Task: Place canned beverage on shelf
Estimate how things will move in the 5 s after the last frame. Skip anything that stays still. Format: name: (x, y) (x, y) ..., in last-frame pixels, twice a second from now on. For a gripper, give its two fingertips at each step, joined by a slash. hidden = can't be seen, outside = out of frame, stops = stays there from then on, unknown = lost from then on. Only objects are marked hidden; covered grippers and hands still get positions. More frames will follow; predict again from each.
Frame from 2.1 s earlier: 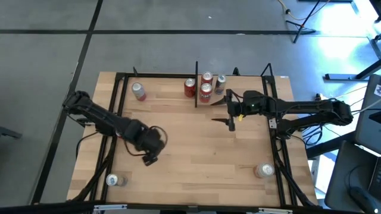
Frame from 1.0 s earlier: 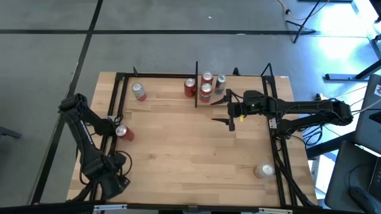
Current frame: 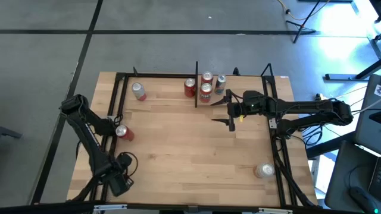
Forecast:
slim silver can: hidden hidden (167, 153) hidden hidden hidden hidden hidden (191, 146) stops
robot's left gripper: (114, 173)/(121, 179) (146, 156)/(151, 163) (167, 138)/(170, 145) (185, 136)/(187, 144) (188, 137)/(189, 145) (189, 137)/(190, 148) (192, 138)/(193, 149) (183, 127)/(184, 139) (176, 129)/(178, 140) stops
robot's right gripper: (212, 119)/(211, 105) (213, 127)/(213, 114) (218, 136)/(218, 124) (218, 136)/(218, 125) (218, 137)/(217, 126) (218, 137)/(217, 126) (218, 137)/(217, 126) (216, 138)/(215, 127) (207, 143)/(204, 131) (194, 145)/(192, 133) (188, 146)/(186, 134)

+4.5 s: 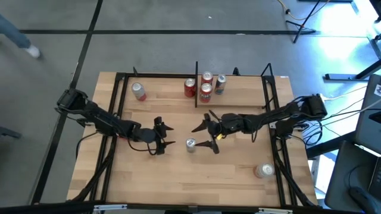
slim silver can: (191, 146) (191, 146) (191, 146) (191, 145) (191, 145) (190, 145) (190, 145) (190, 145) (193, 147) (197, 151) (201, 154)
robot's right gripper: (194, 145)/(192, 133) (188, 146)/(186, 134) (189, 147)/(187, 135) (188, 148)/(186, 137) (187, 146)/(185, 134) (189, 148)/(186, 134) (190, 149)/(187, 133) (188, 151)/(185, 135) (187, 151)/(184, 135) (189, 148)/(187, 140) (200, 158)/(194, 151)

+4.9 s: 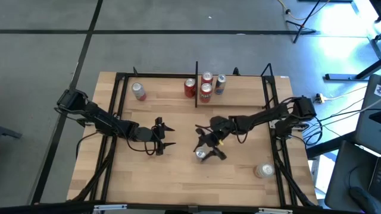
slim silver can: (201, 155) (200, 153) (200, 152) (200, 151) (200, 151) (200, 151) (205, 147) (211, 133) (216, 114) (220, 95) (219, 95)
robot's right gripper: (200, 159)/(194, 152) (199, 158)/(193, 149) (201, 151)/(196, 139) (200, 153)/(198, 140) (199, 154)/(197, 140) (198, 156)/(196, 142) (200, 153)/(198, 144) (215, 125)/(214, 116) (220, 97)/(220, 90) (218, 95)/(219, 88) (217, 95)/(218, 87)

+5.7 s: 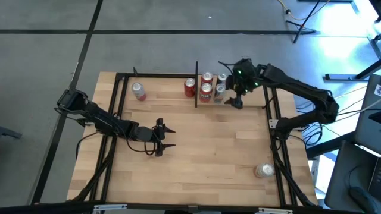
red soda can: (190, 88) (190, 88) (190, 88) (190, 88) (190, 88) (190, 88) (190, 87) (189, 92) (188, 103) (195, 123) (207, 134)
robot's left gripper: (176, 133)/(176, 144) (181, 122)/(184, 133) (184, 98)/(188, 108) (180, 83)/(185, 95) (185, 75)/(190, 86) (187, 76)/(191, 87) (187, 79)/(191, 90) (188, 82)/(190, 89) (187, 97)/(189, 104) (196, 115)/(197, 124) (206, 127)/(207, 136)
robot's right gripper: (224, 103)/(226, 91) (224, 128)/(225, 114) (220, 135)/(219, 121) (219, 134)/(218, 119) (217, 135)/(217, 120) stops

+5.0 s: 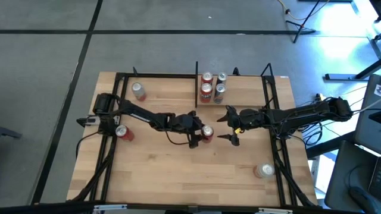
red soda can: (207, 134) (207, 136) (207, 137) (207, 137) (206, 137) (206, 137) (211, 136) (229, 111) (235, 91) (234, 87) (232, 87)
robot's left gripper: (206, 127)/(207, 135) (206, 127)/(208, 139) (204, 126)/(204, 139) (189, 129)/(190, 143) (184, 131)/(184, 144) stops
robot's right gripper: (217, 136)/(217, 122) (217, 136)/(217, 122) (216, 135)/(216, 121) (210, 139)/(208, 125) (203, 141)/(203, 127) (205, 142)/(205, 128) (210, 138)/(210, 128) (228, 114)/(229, 104) (234, 92)/(236, 84) (232, 87)/(235, 80) (231, 87)/(234, 78)

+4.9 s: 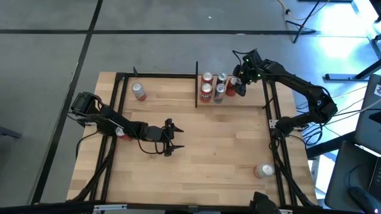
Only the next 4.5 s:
robot's left gripper: (184, 132)/(184, 145) (184, 132)/(184, 145) (184, 132)/(184, 145) (184, 132)/(184, 145) (173, 113)/(176, 126) (165, 118)/(169, 130) (129, 118)/(140, 125) (116, 123)/(129, 130) (117, 128)/(128, 136) (125, 129)/(131, 136)
robot's right gripper: (231, 87)/(234, 79) (230, 87)/(234, 78) (230, 86)/(234, 77) (231, 84)/(235, 74) (219, 105)/(220, 92) (209, 123)/(209, 110) (206, 122)/(204, 109) (207, 124)/(205, 110) stops

